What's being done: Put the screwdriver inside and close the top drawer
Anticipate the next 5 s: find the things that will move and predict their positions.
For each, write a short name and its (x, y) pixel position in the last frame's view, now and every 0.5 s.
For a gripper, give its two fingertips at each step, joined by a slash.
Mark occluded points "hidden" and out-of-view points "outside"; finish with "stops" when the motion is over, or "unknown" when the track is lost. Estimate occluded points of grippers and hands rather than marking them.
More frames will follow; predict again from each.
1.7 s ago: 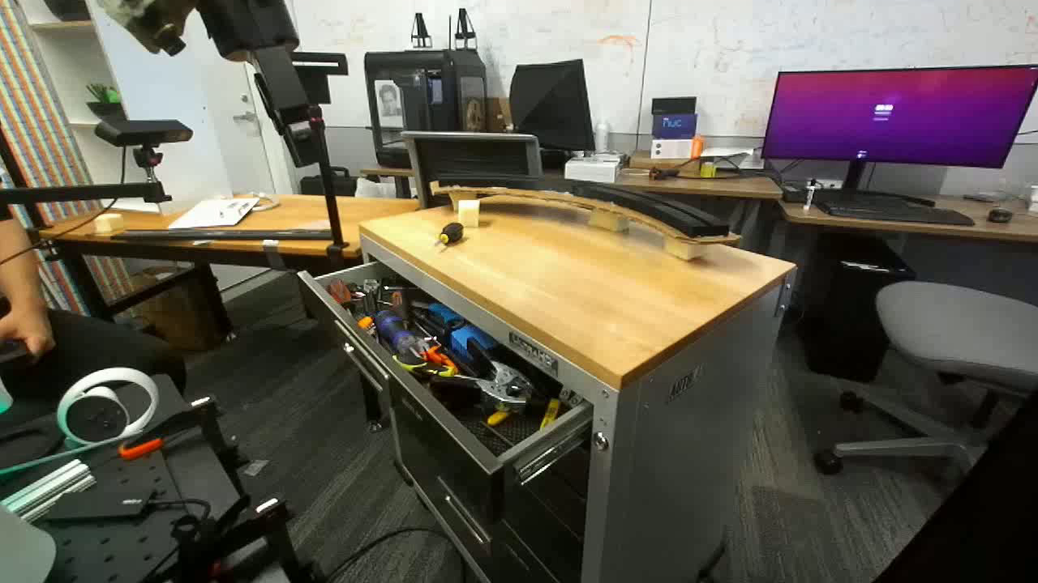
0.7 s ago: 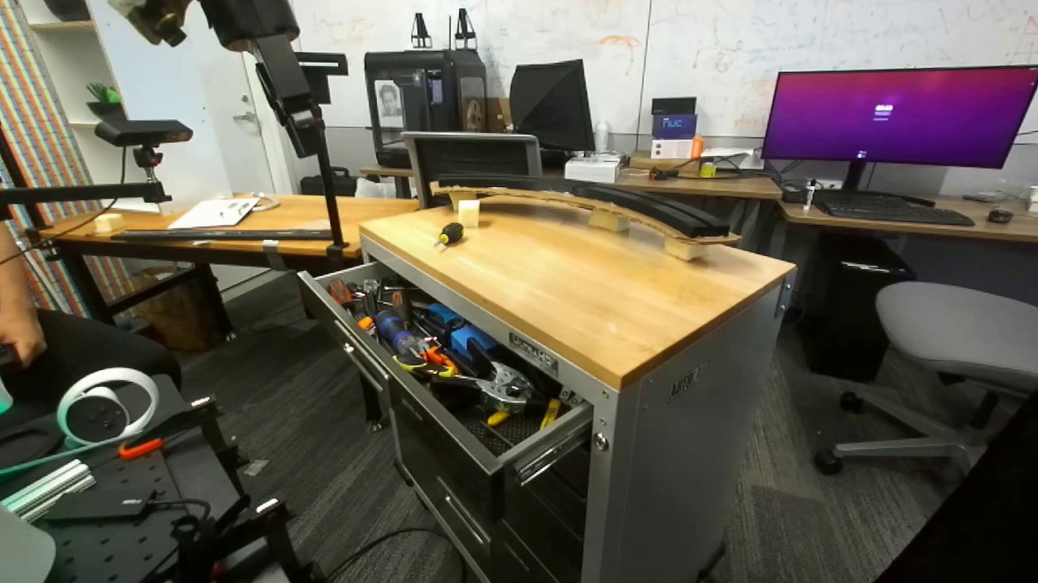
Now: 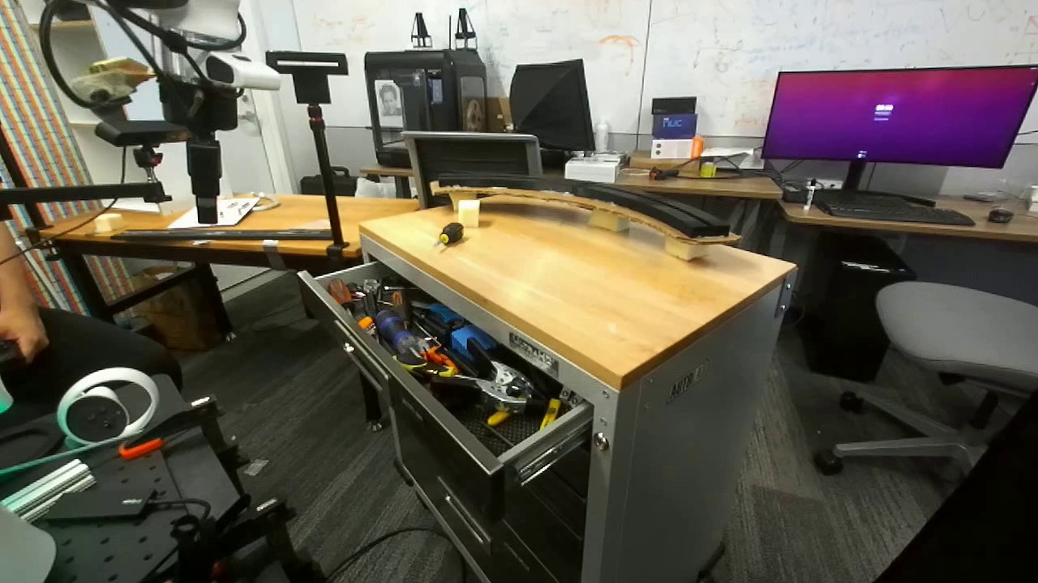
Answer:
gripper: (213, 224)/(211, 204) (202, 219)/(203, 196) (217, 216)/(215, 194) (309, 200)/(298, 183) (324, 212)/(309, 194) (374, 227)/(353, 211) (436, 189)/(409, 186) (468, 193)/(443, 191) (476, 213)/(453, 209) (467, 229)/(447, 220) (454, 235)/(446, 229)

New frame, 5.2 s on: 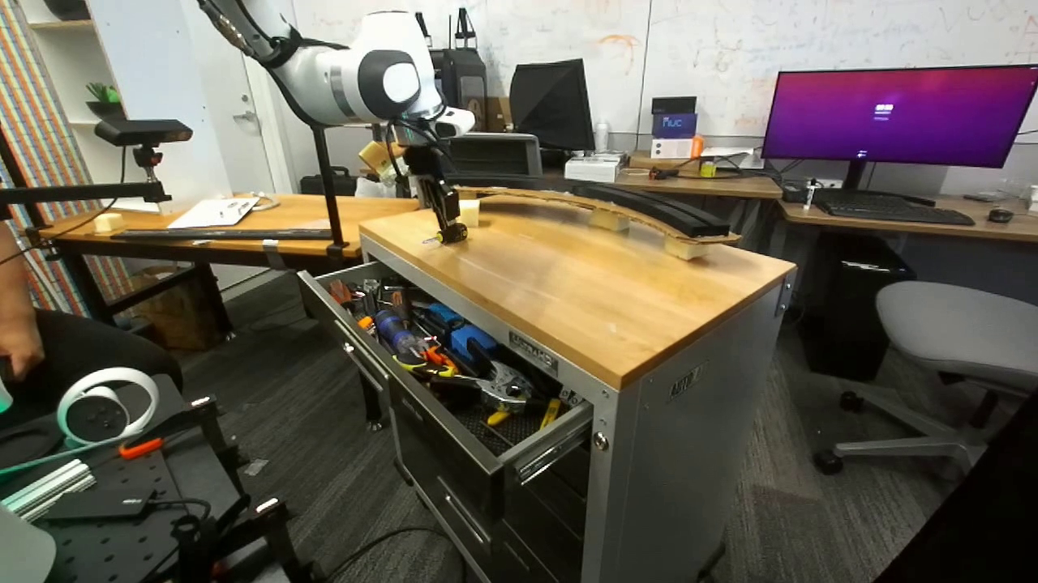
black and yellow screwdriver: (448, 235) (417, 239) (370, 266) (356, 294) (357, 298) (358, 298) (376, 291) hidden hidden hidden hidden
black metal tool drawer: (444, 360) (444, 360) (444, 360) (444, 360) (444, 360) (446, 360) (468, 351) (489, 344) (500, 339) (512, 335) (514, 334)
gripper: (454, 236)/(447, 230) (434, 238)/(428, 232) (369, 259)/(364, 252) (329, 290)/(316, 272) (279, 313)/(268, 292) (303, 338)/(296, 331) (339, 343)/(338, 342) (370, 333)/(369, 333) (386, 325)/(384, 324) (382, 320)/(380, 319) (373, 337)/(364, 329)

